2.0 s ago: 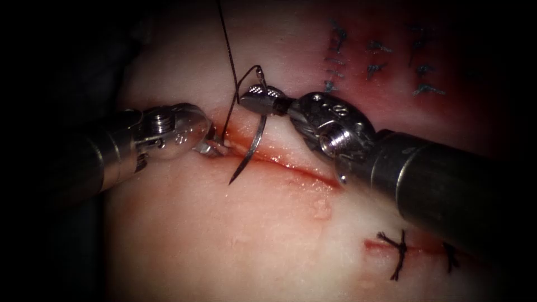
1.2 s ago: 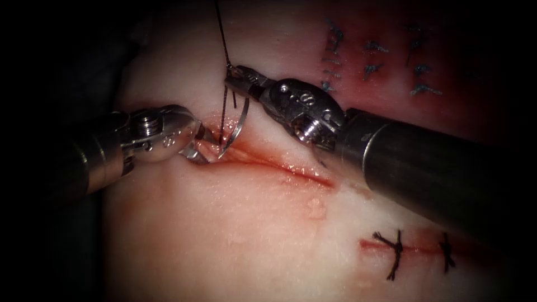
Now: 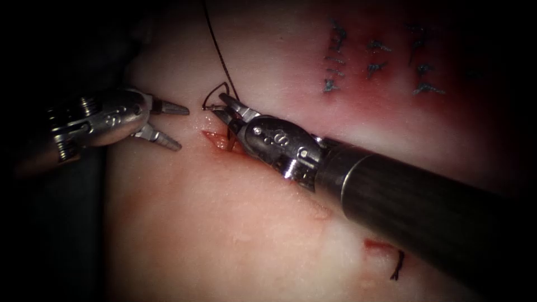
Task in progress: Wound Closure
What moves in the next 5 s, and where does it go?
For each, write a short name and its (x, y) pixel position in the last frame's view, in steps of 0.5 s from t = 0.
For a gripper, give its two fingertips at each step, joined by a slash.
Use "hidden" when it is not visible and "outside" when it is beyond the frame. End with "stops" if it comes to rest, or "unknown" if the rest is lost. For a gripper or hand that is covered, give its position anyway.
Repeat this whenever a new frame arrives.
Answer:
curved suture needle: (227, 137) (225, 131) (224, 131) (222, 131) (220, 132) (217, 133) (215, 134) (214, 134) (211, 135) (204, 139) (198, 144)
left gripper: (189, 112)/(180, 148) (185, 158)/(184, 180) (186, 194)/(187, 216) (190, 197)/(191, 218) (193, 200)/(194, 220) (197, 202)/(198, 223) (199, 203)/(200, 224) (200, 200)/(200, 219) (199, 200)/(199, 219) (197, 200)/(198, 218) (193, 201)/(195, 218)
right gripper: (220, 95)/(212, 110) (222, 81)/(211, 94) (226, 81)/(214, 91) (223, 84)/(212, 95) (220, 87)/(210, 99) (216, 90)/(208, 102) (212, 90)/(203, 101) (215, 92)/(205, 101) (210, 97)/(200, 103) (200, 103)/(192, 109) (192, 110)/(184, 115)

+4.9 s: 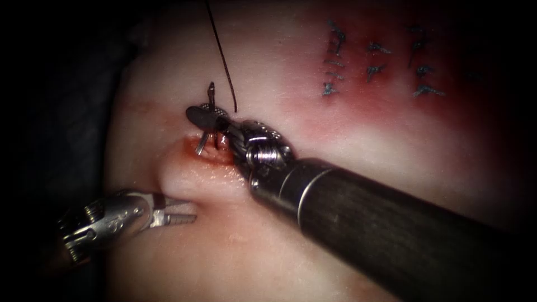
curved suture needle: (200, 143) (192, 148) (176, 158) (186, 155) (196, 153) (202, 151) (203, 151) (204, 151) (210, 148) (222, 145) (222, 143)
black suture thread: (222, 78) (218, 81) (210, 84) (216, 80) (223, 76) (227, 74) (228, 74) (228, 74) (231, 74) (225, 85) (216, 88)
left gripper: (195, 200)/(196, 218) (188, 202)/(190, 217) (185, 200)/(189, 214) (166, 190)/(169, 206) (147, 179)/(149, 198) (131, 171)/(131, 197) (157, 159)/(156, 188) (169, 169)/(164, 197) (195, 166)/(189, 193) (205, 169)/(202, 185) (205, 165)/(202, 180)
right gripper: (194, 108)/(185, 113) (186, 119)/(179, 123) (164, 138)/(157, 141) (187, 138)/(174, 145) (211, 137)/(192, 150) (244, 143)/(222, 160) (284, 144)/(265, 164) (284, 148)/(266, 169) (281, 152)/(263, 173) (281, 153)/(263, 174) (270, 149)/(265, 160)

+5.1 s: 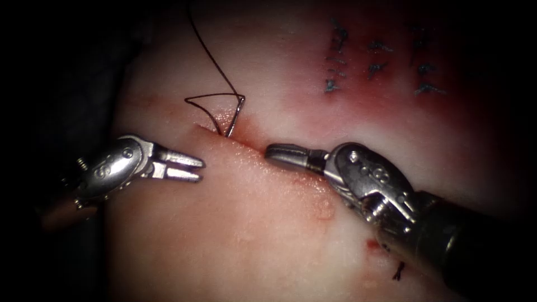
curved suture needle: (222, 143) (211, 144) (199, 153) (178, 165) (161, 178) (139, 185) (123, 173) (117, 156) (114, 141) (110, 126) (111, 130)
black suture thread: (215, 88) (209, 91) (206, 89) (205, 83) (208, 84) (211, 79) (210, 86) (204, 98) (195, 104) (186, 111) (182, 122)
left gripper: (205, 164)/(201, 179) (196, 156)/(193, 170) (190, 164)/(187, 178) (173, 168)/(168, 182) (154, 175)/(149, 188) (125, 187)/(120, 200) (91, 190)/(85, 206) (77, 181)/(72, 199) (74, 170)/(72, 188) (72, 159)/(71, 176) (78, 163)/(78, 181)
right gripper: (268, 148)/(265, 156) (216, 169)/(215, 176) (213, 170)/(212, 177) (218, 176)/(216, 183) (222, 178)/(221, 185) (223, 179)/(223, 186) (230, 164)/(222, 192) (223, 161)/(212, 196) (205, 172)/(197, 196) (187, 183)/(183, 196) (178, 199)/(173, 221)

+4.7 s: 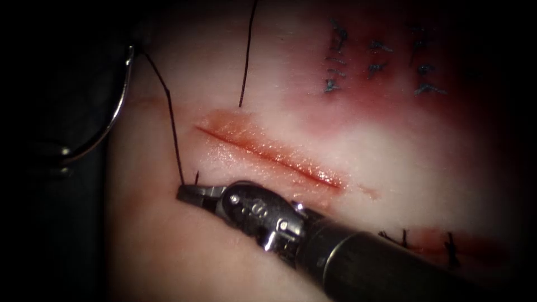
curved suture needle: (109, 120) (112, 137) (106, 140) (71, 86) (73, 89) (77, 96) (104, 113) (100, 107) (92, 100) (93, 102) (95, 107)
black suture thread: (183, 113) (182, 127) (178, 136) (162, 122) (162, 122) (160, 130) (169, 163) (157, 171) (145, 165) stops
left gripper: (71, 154)/(71, 172) (82, 169)/(82, 186) (86, 169)/(86, 185) (61, 111)/(61, 122) (64, 119)/(65, 132) (68, 127)/(69, 139) (93, 144)/(95, 158) (88, 136)/(91, 151) (80, 127)/(83, 141) (82, 131)/(86, 145) (85, 136)/(89, 151)
right gripper: (180, 188)/(177, 196) (177, 207)/(170, 238) (182, 218)/(172, 267) (216, 213)/(211, 263) (198, 157)/(188, 203) (181, 169)/(180, 178) (164, 261)/(162, 267) (159, 264)/(154, 296) (179, 194)/(173, 243) (187, 165)/(183, 196) (180, 169)/(179, 178)

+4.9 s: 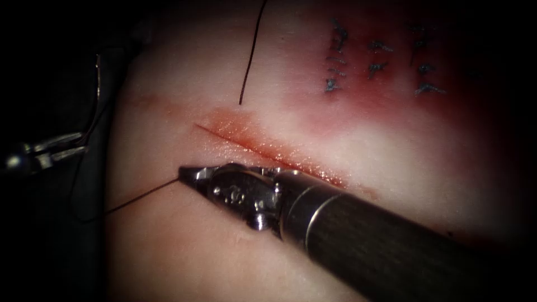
curved suture needle: (93, 106) (103, 111) (108, 111) (108, 106) stops
black suture thread: (144, 166) (156, 177) (162, 182) (159, 180) (160, 180) (159, 182) (160, 184) (167, 186) stops
left gripper: (83, 135)/(87, 149) (93, 142)/(97, 156) (98, 143)/(102, 156) (98, 136)/(102, 150) (98, 137)/(103, 152) (98, 140)/(103, 154) (97, 141)/(102, 155) (99, 140)/(104, 154) stops
right gripper: (180, 169)/(179, 178) outside (128, 291)/(126, 301) (161, 241)/(159, 275) (181, 171)/(178, 219) (180, 161)/(178, 189) (177, 207)/(177, 216) (171, 254)/(171, 263) outside (196, 193)/(196, 238) (189, 189)/(189, 213)

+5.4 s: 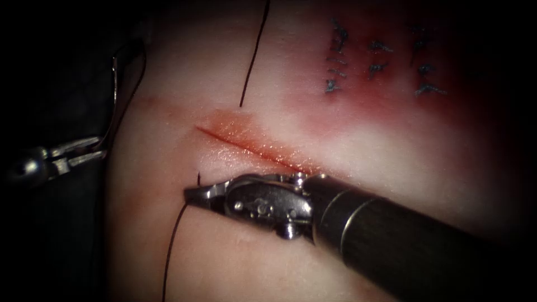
black suture thread: (169, 189) (172, 189) (175, 189) (176, 189) (182, 182) (187, 182) (188, 183) (190, 183) (192, 184) (187, 187) (180, 190)
right gripper: (185, 192)/(185, 200) outside outside outside (181, 257)/(184, 291) (245, 228)/(245, 285) (242, 177)/(235, 233) (208, 154)/(201, 192) (191, 168)/(190, 181) (180, 203)/(180, 211) (171, 243)/(171, 252)

